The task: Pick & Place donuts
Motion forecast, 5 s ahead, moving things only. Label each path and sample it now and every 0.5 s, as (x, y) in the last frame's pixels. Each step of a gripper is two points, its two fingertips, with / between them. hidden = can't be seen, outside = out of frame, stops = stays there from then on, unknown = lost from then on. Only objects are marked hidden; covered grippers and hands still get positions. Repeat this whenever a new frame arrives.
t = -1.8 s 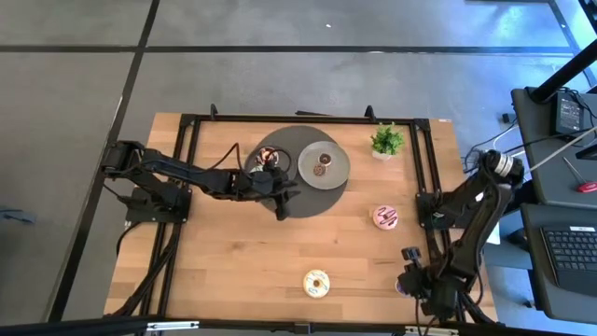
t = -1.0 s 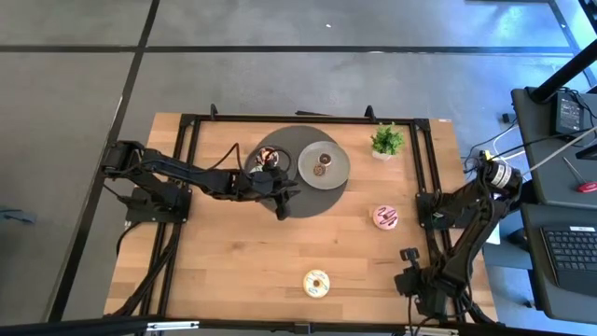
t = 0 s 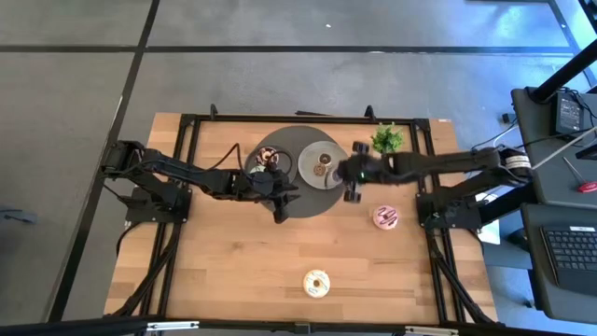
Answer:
robot's left gripper: (298, 189)/(300, 196) (298, 190)/(299, 196) (298, 189)/(299, 196) (298, 189)/(299, 196) (298, 190)/(299, 196) (298, 189)/(299, 196) (298, 189)/(300, 196) (307, 209)/(307, 217) (317, 244)/(316, 252) (320, 269)/(318, 275) (318, 272)/(317, 278)
robot's right gripper: (338, 173)/(339, 171) (333, 160)/(334, 158) (333, 167)/(333, 165) (333, 167)/(333, 165) (334, 169)/(335, 163) (335, 168)/(336, 161) (337, 184)/(338, 177) (347, 215)/(348, 207) (348, 211)/(349, 204) stops

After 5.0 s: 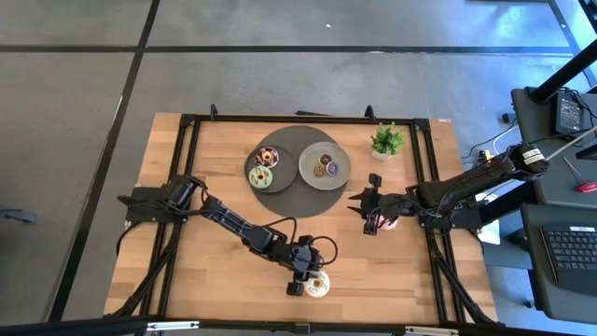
white sprinkled donut: (316, 284) (313, 287) (305, 223) (292, 177) (285, 171) stops
robot's left gripper: (318, 272)/(317, 278) (315, 277)/(315, 278) (305, 217)/(305, 217) (289, 165)/(289, 165) (279, 165)/(279, 165) (280, 167)/(280, 167) (280, 166)/(281, 167) (279, 164)/(280, 164) (279, 164)/(281, 166) (284, 161)/(288, 165) (285, 177)/(287, 182)
robot's right gripper: (348, 207)/(349, 199) (348, 207)/(349, 199) (348, 207)/(349, 199) (349, 202)/(350, 194) (349, 202)/(350, 194) (349, 202)/(350, 194) (349, 202)/(350, 194) (349, 202)/(350, 194) (349, 203)/(350, 195) (352, 201)/(353, 193) (381, 215)/(383, 208)

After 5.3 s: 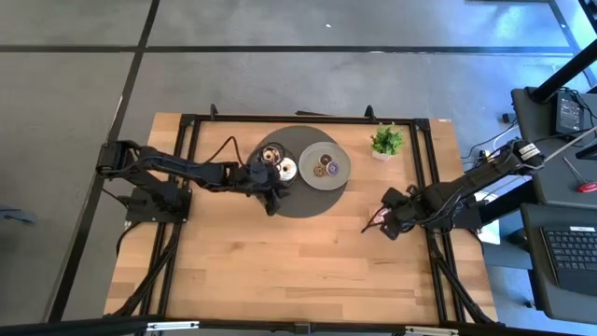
pink drizzled donut: (385, 217) (385, 215) (385, 215) (385, 215) (364, 205) (342, 195) (327, 190) (322, 191) (318, 193) (316, 194) (305, 190)
robot's left gripper: (287, 188)/(289, 194) (287, 189)/(289, 196) (287, 189)/(289, 196) (287, 189)/(289, 196) (294, 193)/(296, 199) (303, 191)/(305, 197) (308, 189)/(312, 194) (311, 184)/(315, 189) (313, 186)/(314, 188) (314, 189)/(315, 190) (299, 188)/(299, 188)
robot's right gripper: (387, 217)/(391, 211) (389, 216)/(396, 211) (388, 217)/(397, 211) (392, 216)/(395, 214) (373, 207)/(373, 207) (343, 192)/(343, 192) (332, 185)/(332, 185) (326, 186)/(326, 186) (325, 188)/(325, 188) (323, 194)/(325, 190) (343, 201)/(347, 190)

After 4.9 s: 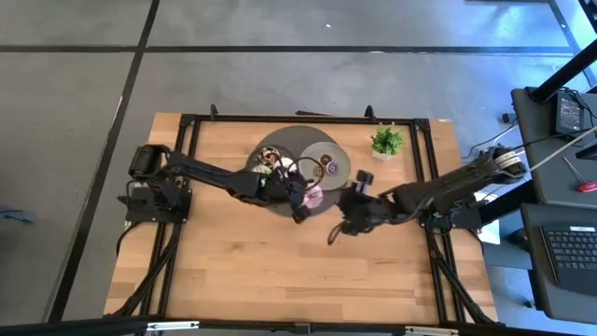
white sprinkled donut: (285, 169) (285, 169) (285, 169) (282, 161) (282, 161) (279, 158) (278, 158) (278, 158) (278, 158) (282, 157) (287, 157)
pink drizzled donut: (311, 195) (282, 170) (275, 169) (268, 161) (268, 159) (263, 153) (262, 152) (262, 152) (262, 152) (266, 153) (271, 153)
chocolate drizzled donut: (269, 156) hidden (269, 156) (264, 151) (263, 150) (260, 149) (259, 149) (259, 149) (258, 149) (262, 150) (266, 150)
robot's left gripper: (306, 192)/(307, 193) (275, 167)/(275, 167) (269, 165)/(269, 166) (262, 159)/(263, 159) (263, 156)/(264, 156) (258, 154)/(259, 154) (255, 152)/(259, 154) (253, 146)/(258, 148) (228, 150)/(234, 152) (230, 156)/(236, 158) (240, 162)/(246, 164)
robot's right gripper: (335, 203)/(339, 191) (353, 200)/(359, 190) stops

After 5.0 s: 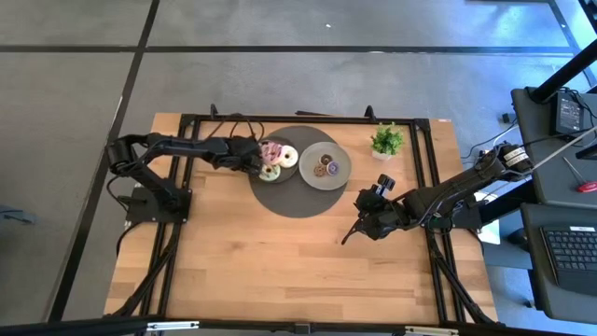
robot's left gripper: (240, 162)/(246, 164) (245, 170)/(250, 173) (271, 192)/(273, 199) (255, 199)/(254, 205) (250, 196)/(249, 202) (239, 185)/(239, 191) (234, 179)/(234, 185) stops
robot's right gripper: (355, 203)/(360, 193) (357, 202)/(362, 191) (358, 222)/(359, 211) (369, 219)/(368, 208) (376, 216)/(373, 204) (380, 214)/(377, 202) (378, 209)/(377, 198) stops

